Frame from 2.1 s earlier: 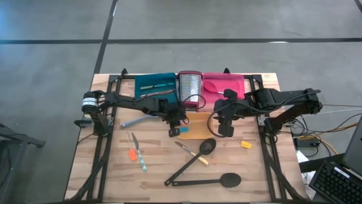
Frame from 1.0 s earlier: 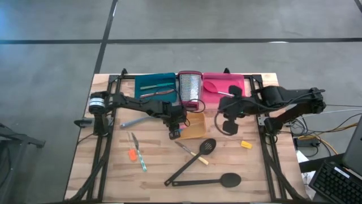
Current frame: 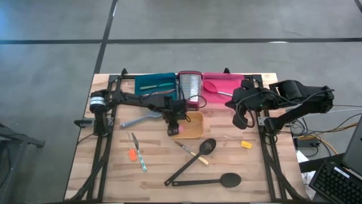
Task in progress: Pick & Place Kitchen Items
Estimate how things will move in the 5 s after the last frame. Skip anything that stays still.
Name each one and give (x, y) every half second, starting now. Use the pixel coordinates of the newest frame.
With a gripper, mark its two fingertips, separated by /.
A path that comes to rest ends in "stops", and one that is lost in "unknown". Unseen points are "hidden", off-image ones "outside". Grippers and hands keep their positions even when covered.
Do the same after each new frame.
robot's left gripper: (176, 124)/(177, 129) (176, 118)/(176, 123) (172, 110)/(172, 117) (160, 120)/(159, 127) (157, 127)/(157, 134) (151, 121)/(152, 128) (136, 110)/(138, 115) (137, 108)/(139, 113) (143, 113)/(144, 118) (143, 113)/(144, 118) (143, 118)/(144, 119)
robot's right gripper: (226, 105)/(226, 105) (226, 106)/(226, 105) (225, 108)/(225, 108) (225, 109)/(225, 109) (218, 120)/(218, 120) (216, 129)/(216, 129) (213, 129)/(213, 129) stops

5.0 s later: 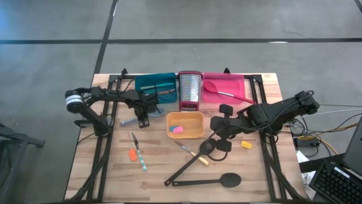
blue-gray serving spoon: (144, 117) (138, 121) (147, 124) (149, 132) (150, 139) (151, 146) stops
robot's left gripper: (143, 118)/(144, 119) (137, 121)/(137, 122) (154, 123)/(153, 124) (156, 143)/(155, 144) (151, 151)/(150, 151) (157, 150)/(155, 151) (157, 150)/(155, 151) (156, 152)/(154, 152) (155, 151)/(153, 151) (153, 153)/(151, 154) (153, 153)/(151, 153)
robot's right gripper: (212, 130)/(212, 129) (212, 130)/(212, 129) (214, 134)/(214, 134) (216, 141)/(216, 141) (198, 150)/(198, 150) (188, 157)/(186, 150) (180, 154)/(177, 142) (175, 156)/(168, 145) (175, 155)/(168, 146) (172, 148)/(165, 137) (168, 148)/(162, 137)

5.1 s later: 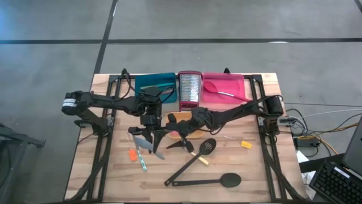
blue-gray serving spoon: (150, 147) (149, 148) (149, 149) (148, 152) (149, 152) (158, 146) (164, 145) (166, 144) (167, 144) (169, 148) (194, 116)
robot's left gripper: (153, 153)/(151, 153) (152, 155)/(150, 155) (152, 156)/(150, 156) (151, 158)/(148, 158) (152, 157)/(150, 157) (163, 152)/(160, 152) (169, 149)/(167, 150) (171, 147)/(169, 148) (170, 147)/(168, 148) (170, 141)/(162, 145) (162, 127)/(155, 134)
robot's right gripper: (166, 148)/(160, 137) (169, 156)/(161, 148) (167, 154)/(158, 144) (165, 147)/(158, 139) (166, 146)/(159, 138) (169, 144)/(166, 135) (173, 149)/(169, 138) (173, 154)/(168, 143) (166, 151)/(165, 149) (169, 150)/(168, 148) (198, 121)/(198, 119)

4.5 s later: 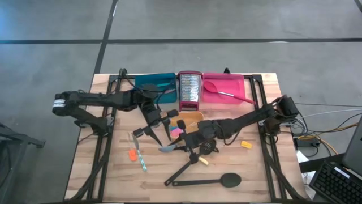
blue-gray serving spoon: (169, 148) (194, 116) (214, 76) (219, 69) (225, 72) (227, 80) (227, 86) (228, 89) stops
robot's left gripper: (170, 141)/(162, 145) (162, 127)/(155, 134) stops
robot's right gripper: (169, 150)/(168, 148) (198, 121)/(198, 119) (226, 88)/(227, 86) (235, 81)/(236, 79) (241, 84)/(242, 82) (245, 90)/(246, 88) (241, 91)/(241, 90) (242, 92)/(243, 90) (241, 92)/(242, 91) (241, 95)/(243, 88) (239, 98)/(241, 91)

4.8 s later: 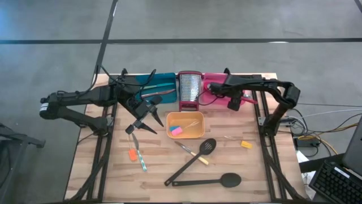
robot's left gripper: (164, 126)/(157, 133) (164, 126)/(158, 133) (164, 126)/(157, 133) (163, 127)/(156, 134) (164, 125)/(160, 132) (159, 123)/(157, 130) (153, 127)/(153, 133) stops
robot's right gripper: (240, 97)/(242, 90) (233, 101)/(237, 95) (225, 112)/(227, 108) (232, 132)/(233, 131) (227, 146)/(228, 146) (238, 144)/(241, 140) (243, 148)/(247, 142) (245, 147)/(249, 141) (243, 147)/(247, 141) (243, 145)/(244, 143) (240, 140)/(240, 140)

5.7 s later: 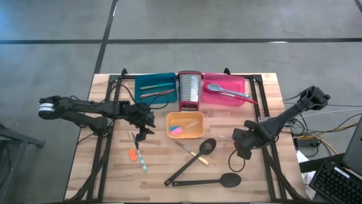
yellow silicone brush: (233, 142) (233, 142) (233, 142) (233, 142) hidden hidden hidden (208, 121) (202, 123) (196, 125) (196, 125)
robot's left gripper: (155, 127)/(154, 133) (155, 127)/(154, 133) (155, 127)/(154, 133) (155, 127)/(154, 133) (155, 127)/(154, 133) (155, 127)/(155, 133) (156, 126)/(156, 132) (174, 114)/(172, 122) (182, 117)/(180, 125) (192, 118)/(189, 126) (195, 120)/(192, 128)
robot's right gripper: (241, 142)/(241, 140) (242, 145)/(243, 137) (240, 149)/(240, 139) (240, 148)/(240, 141) (240, 145)/(240, 144) (243, 139)/(243, 139) (223, 122)/(223, 121) (206, 120)/(207, 119) (195, 124)/(195, 123) stops

